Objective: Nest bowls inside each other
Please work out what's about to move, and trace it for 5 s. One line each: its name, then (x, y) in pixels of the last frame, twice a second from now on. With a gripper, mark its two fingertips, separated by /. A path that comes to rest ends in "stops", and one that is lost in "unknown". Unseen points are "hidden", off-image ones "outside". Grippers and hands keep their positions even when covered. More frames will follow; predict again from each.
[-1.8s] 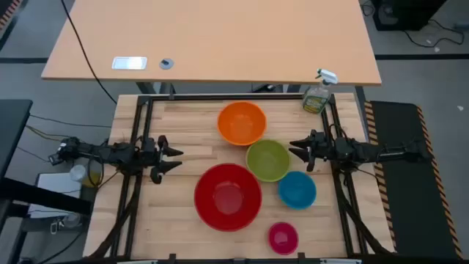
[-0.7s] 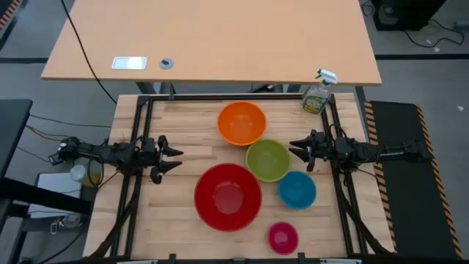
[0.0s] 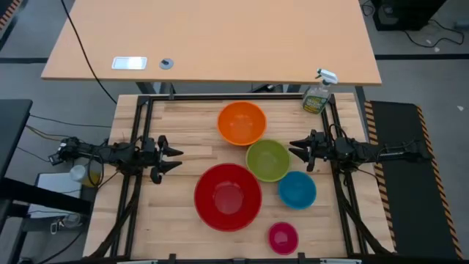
orange bowl: (242, 123) (242, 123) (242, 123) (242, 123) (242, 123) (242, 123) (242, 123) (239, 124) (230, 119) (225, 153) (225, 179)
robot's left gripper: (183, 154)/(182, 163) (183, 154)/(182, 163) (177, 146)/(175, 156) (177, 145)/(176, 155) (183, 130)/(184, 138) (183, 131)/(185, 139) (183, 132)/(185, 140) (183, 131)/(185, 139) (179, 130)/(181, 139) (175, 126)/(178, 138) (174, 128)/(175, 140)
robot's right gripper: (288, 148)/(289, 143) (288, 148)/(289, 143) (290, 141)/(291, 137) (303, 123)/(304, 119) (276, 109)/(281, 105) (256, 106)/(266, 99) (252, 114)/(261, 107) (256, 113)/(258, 111) (244, 101)/(245, 101) (234, 120)/(235, 119) (231, 162)/(231, 161)

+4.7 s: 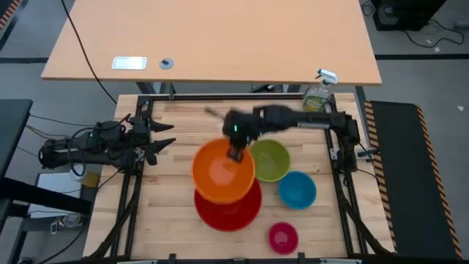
orange bowl: (224, 171) (227, 184) (230, 198) stops
robot's left gripper: (174, 127)/(176, 139) (175, 129)/(176, 141) (177, 131)/(178, 142) (188, 136)/(188, 149) stops
robot's right gripper: (230, 145)/(230, 145) (231, 166)/(232, 166) (236, 171)/(237, 168) (237, 172)/(241, 165) (251, 162)/(256, 154) (279, 157)/(283, 150) (294, 154)/(301, 150) (287, 156)/(298, 150) (283, 155)/(293, 150) (282, 156)/(286, 153) (284, 146)/(284, 146)

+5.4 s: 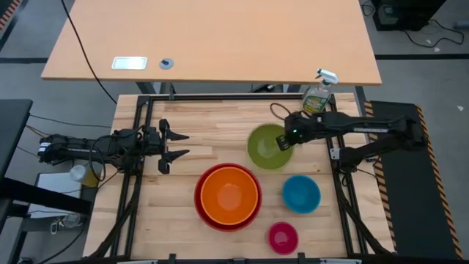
green bowl: (270, 147) (245, 172) (232, 189) (234, 193) stops
blue bowl: (301, 194) (301, 194) (301, 194) (301, 194) (301, 194) (301, 194) (301, 194) (300, 195) (299, 198) (295, 198) (280, 181)
robot's right gripper: (285, 139)/(285, 138) (255, 157)/(255, 156) (242, 169)/(242, 168) (240, 174)/(241, 172) (244, 168)/(248, 160) (271, 165)/(275, 156) (297, 175)/(301, 167) (301, 181)/(305, 172) (301, 185)/(303, 179) (304, 186)/(304, 186) (288, 168)/(288, 168)

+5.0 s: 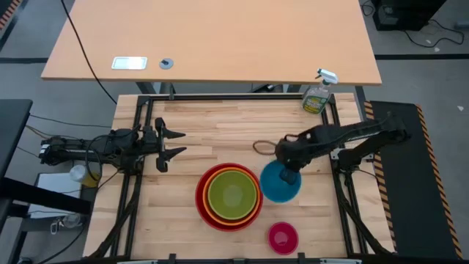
blue bowl: (280, 181) (240, 188) (234, 193) (234, 189) (234, 193) stops
small pink bowl: (283, 238) (283, 238) (283, 238) (283, 238) (283, 238) (283, 238) (283, 238) (283, 238) (283, 238) (282, 235) (263, 222)
robot's right gripper: (288, 168)/(288, 168) (247, 173)/(247, 172) (238, 178)/(238, 177) (242, 178)/(244, 169) (239, 173)/(242, 164) (244, 179)/(247, 169) (269, 216)/(271, 206) (280, 234)/(283, 224) (283, 229)/(285, 220) (286, 225)/(287, 224) (272, 213)/(272, 212)

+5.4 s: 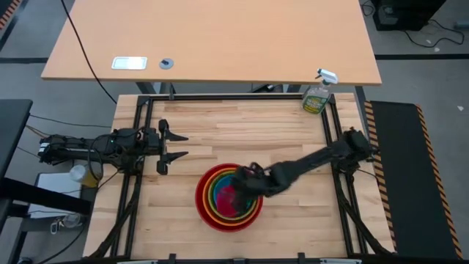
small pink bowl: (232, 201) (236, 194) stops
robot's left gripper: (188, 139)/(188, 152) (188, 140)/(188, 153) (188, 140)/(188, 153) (188, 140)/(188, 153) (174, 136)/(173, 149) (174, 137)/(173, 149) (184, 149)/(183, 160) (185, 156)/(182, 168) stops
robot's right gripper: (236, 188)/(236, 188) (242, 186)/(244, 183) (252, 175)/(256, 168) (259, 172)/(263, 165) (266, 163)/(268, 158) (286, 147)/(287, 143) (297, 140)/(299, 136) (299, 141)/(300, 137) (297, 141)/(299, 138) (298, 138)/(301, 134) (298, 138)/(301, 134)

